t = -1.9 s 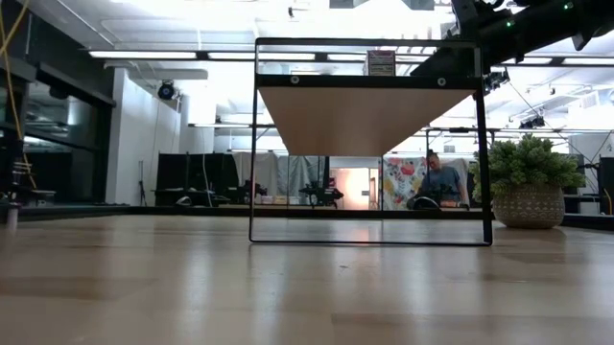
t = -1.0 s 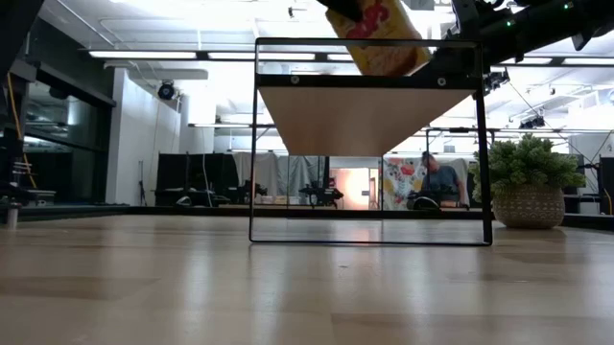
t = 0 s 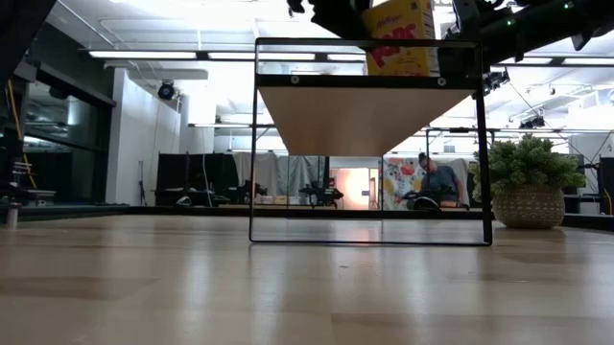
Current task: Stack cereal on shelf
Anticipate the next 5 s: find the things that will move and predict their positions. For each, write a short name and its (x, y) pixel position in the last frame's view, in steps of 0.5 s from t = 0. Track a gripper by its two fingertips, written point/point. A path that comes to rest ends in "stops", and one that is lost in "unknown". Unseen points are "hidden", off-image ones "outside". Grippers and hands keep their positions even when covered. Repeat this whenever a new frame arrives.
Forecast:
robot's left gripper: (379, 47)/(368, 49) (377, 39)/(368, 45) (370, 28)/(362, 34) (321, 7)/(319, 3) (351, 36)/(351, 36) (378, 74)/(378, 74) (373, 86)/(373, 86) (372, 87)/(372, 87) (373, 88)/(373, 88) (375, 83)/(375, 83) (311, 22)/(311, 22)
robot's right gripper: (410, 73)/(410, 73) (409, 72)/(409, 72) (409, 72)/(409, 72) (416, 80)/(416, 80) (426, 74)/(426, 74) (422, 71)/(422, 71) (422, 69)/(422, 69) (415, 70)/(415, 70) (414, 70)/(414, 70) (411, 66)/(411, 66) (416, 43)/(416, 43)

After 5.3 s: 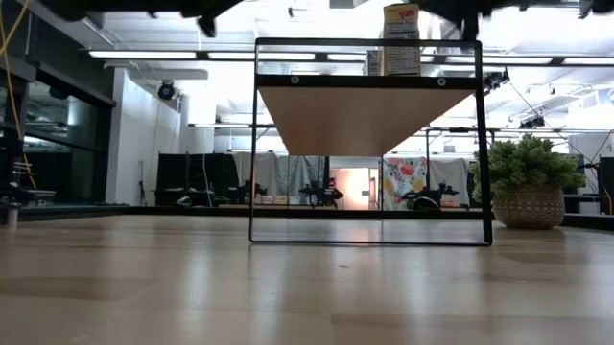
robot's right gripper: outside outside/(520, 12) outside outside outside outside outside outside outside outside outside

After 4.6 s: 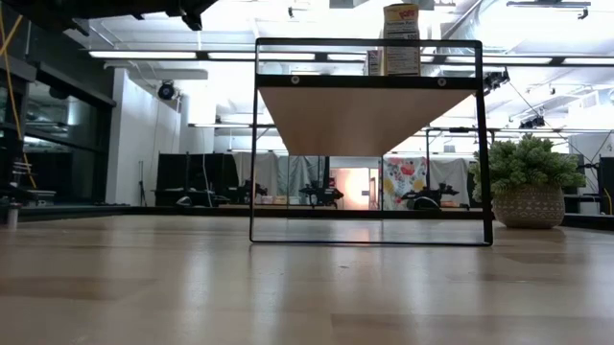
red cereal box: hidden hidden hidden hidden hidden (318, 0) (319, 44) (341, 77) (346, 79) stops
robot's right gripper: outside outside outside outside outside outside (324, 30)/(336, 38) (338, 68)/(352, 72) (342, 72)/(355, 75) stops

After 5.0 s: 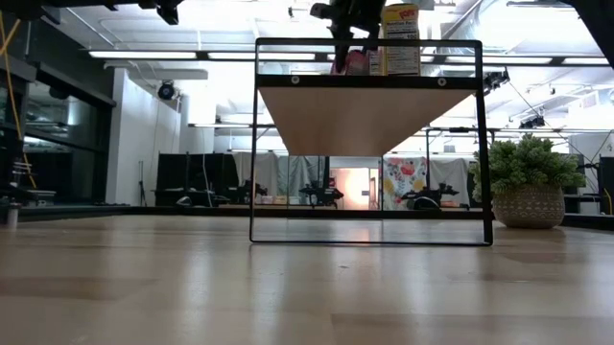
red cereal box: (349, 79) (356, 89) stops
robot's right gripper: (338, 71)/(356, 76) (329, 67)/(349, 73) (343, 47)/(351, 51) (358, 56)/(358, 56) (355, 67)/(355, 67) (353, 68)/(353, 68) (347, 63)/(347, 63) (358, 71)/(358, 71) (348, 76)/(348, 76) (331, 71)/(331, 71) (343, 76)/(343, 76)

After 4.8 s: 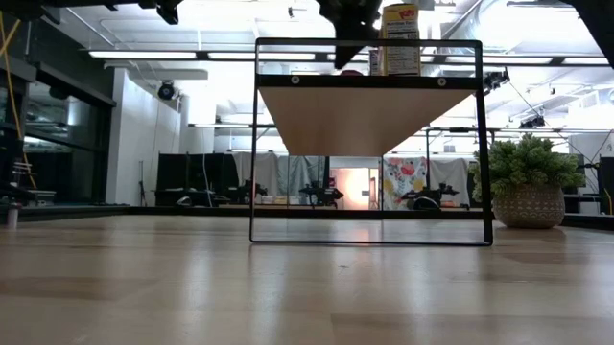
robot's right gripper: (339, 70)/(339, 70) (341, 77)/(341, 77) (341, 78)/(341, 78) (340, 78)/(340, 78) (339, 77)/(339, 77) (350, 32)/(350, 32) outside outside outside stops

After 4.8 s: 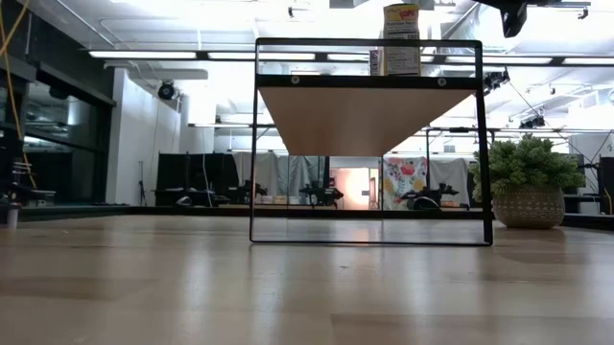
purple Raisin Bran cereal box: hidden hidden hidden hidden hidden (8, 53) (246, 0) (307, 38) (318, 54) (322, 63) (327, 71)
robot's left gripper: outside outside outside outside outside outside outside (298, 25)/(299, 21) (306, 47)/(308, 42) (311, 51)/(313, 47) (321, 66)/(324, 63)
robot's right gripper: outside outside (454, 3)/(454, 3) (450, 11)/(450, 11) (450, 12)/(450, 12) (450, 12)/(450, 12) (450, 11)/(450, 12) (450, 14)/(450, 14) (451, 21)/(451, 21) stops

